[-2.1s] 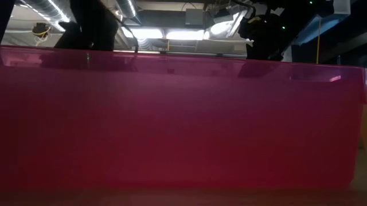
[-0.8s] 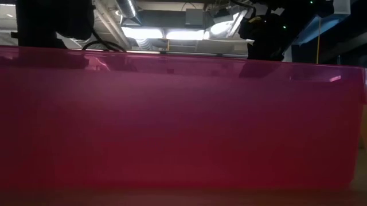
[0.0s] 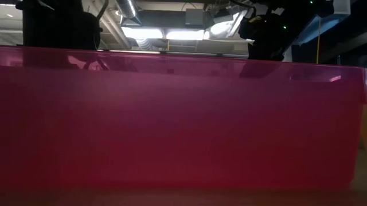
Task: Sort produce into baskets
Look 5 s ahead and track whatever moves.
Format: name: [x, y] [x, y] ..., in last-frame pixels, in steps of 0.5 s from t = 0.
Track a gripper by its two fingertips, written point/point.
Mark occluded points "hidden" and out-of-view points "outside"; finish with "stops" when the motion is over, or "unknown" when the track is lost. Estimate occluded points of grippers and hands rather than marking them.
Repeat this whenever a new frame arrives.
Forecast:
yellow corn cob: hidden hidden hidden hidden hidden [160, 34] [174, 24] [178, 22] [188, 21] [218, 37] hidden
robot's left gripper: [50, 117]/[30, 125] [57, 118]/[38, 125] [64, 115]/[46, 121] [71, 128]/[54, 134] [100, 97]/[91, 98] [167, 31]/[167, 23] [176, 30]/[178, 21] [177, 26]/[179, 15] [174, 28]/[175, 15] [153, 48]/[153, 37] [155, 47]/[156, 37]
robot's right gripper: [239, 80]/[243, 83] [239, 80]/[243, 83] [239, 80]/[243, 83] [239, 81]/[243, 84] [239, 62]/[242, 70] [203, 12]/[202, 33] [178, 3]/[178, 27] [177, 7]/[177, 18] [179, 5]/[179, 15] [232, 33]/[233, 40] [284, 88]/[286, 90]

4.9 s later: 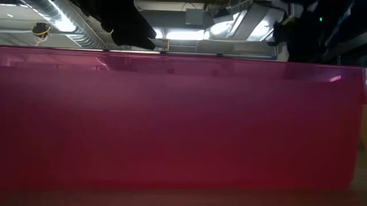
robot's left gripper: [155, 47]/[156, 37] [155, 47]/[155, 37] [155, 47]/[155, 37] [128, 54]/[131, 46] [129, 67]/[134, 63] [134, 58]/[136, 52] [135, 58]/[137, 52] [140, 51]/[142, 44] [139, 50]/[139, 42] [139, 50]/[139, 43] [136, 46]/[134, 39]
robot's right gripper: [285, 79]/[287, 82] [288, 115]/[290, 115] [291, 121]/[294, 121] [265, 72]/[270, 79] [233, 61]/[237, 71] [222, 94]/[226, 99] [219, 114]/[221, 117] [216, 130]/[218, 130] [205, 136]/[208, 134] [203, 139]/[204, 139] [210, 119]/[210, 119]

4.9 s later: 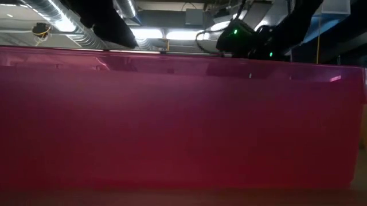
robot's left gripper: [136, 46]/[134, 39] [134, 48]/[133, 41] [135, 48]/[133, 42] [134, 48]/[133, 41] [134, 48]/[133, 42] [134, 48]/[133, 42] [134, 48]/[133, 41] [134, 48]/[133, 41] [135, 49]/[135, 42] [128, 60]/[130, 55] [87, 78]/[94, 75]
robot's right gripper: [206, 126]/[206, 126] [236, 76]/[236, 77] [338, 13]/[337, 16] outside outside outside outside outside outside [285, 33]/[288, 39] [228, 28]/[232, 35]

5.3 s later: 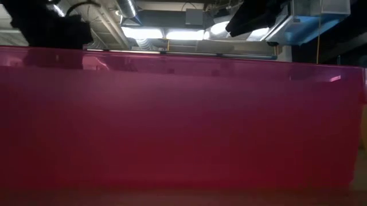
light brown onion: hidden hidden hidden hidden hidden [164, 15] [164, 13] [165, 10] [164, 10] [164, 11] [192, 18]
robot's left gripper: [74, 91]/[86, 90] [57, 123]/[75, 123] [65, 133]/[82, 134] [75, 133]/[78, 134] [132, 88]/[132, 88] [161, 39]/[161, 37] [164, 27]/[164, 25] [165, 22]/[165, 19] [165, 22]/[165, 20] [165, 23]/[165, 21] [151, 40]/[150, 34]
robot's right gripper: [228, 28]/[232, 34] [227, 32]/[231, 35] [227, 51]/[230, 51] [233, 65]/[236, 66] [220, 48]/[223, 54] [189, 14]/[194, 34] outside/[174, 23] outside/[171, 16] outside/[157, 15] [153, 1]/[156, 11] [173, 9]/[174, 18]

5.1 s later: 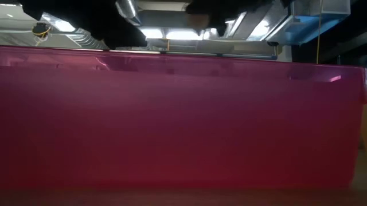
robot's right gripper: [185, 7]/[185, 18] outside/[294, 18] outside outside outside outside [298, 72]/[298, 71] [269, 83]/[276, 80] [266, 95]/[277, 92] [265, 111]/[278, 109] [266, 122]/[279, 121]

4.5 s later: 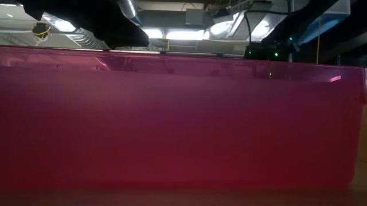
robot's right gripper: [265, 111]/[278, 109] [266, 122]/[279, 121] [263, 132]/[277, 131] [266, 132]/[273, 131] [254, 115]/[260, 115] [241, 88]/[244, 90] [267, 82]/[267, 87] [337, 68]/[330, 77] outside outside outside

